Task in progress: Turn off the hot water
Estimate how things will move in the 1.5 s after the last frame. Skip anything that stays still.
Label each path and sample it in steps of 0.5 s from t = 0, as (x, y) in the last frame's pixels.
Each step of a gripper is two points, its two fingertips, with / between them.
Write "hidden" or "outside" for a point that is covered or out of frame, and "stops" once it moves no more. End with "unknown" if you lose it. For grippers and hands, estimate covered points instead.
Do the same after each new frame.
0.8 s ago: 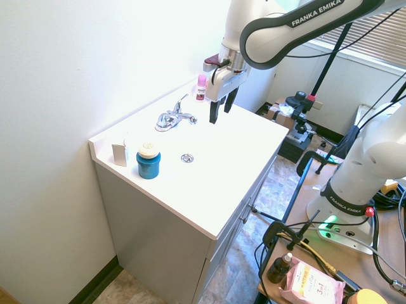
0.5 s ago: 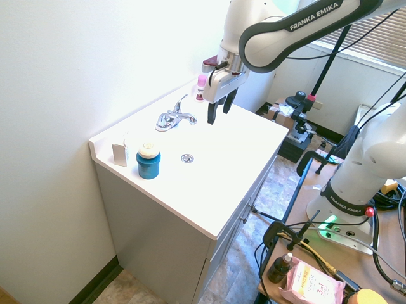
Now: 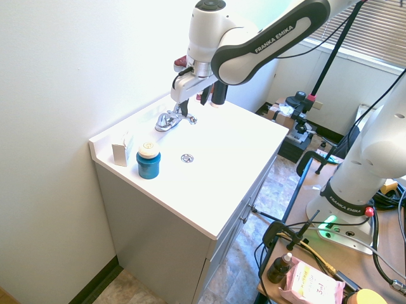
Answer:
robot gripper: (185, 117)/(203, 105) (179, 108)/(197, 96) (172, 114)/(190, 102) (165, 121)/(182, 109)

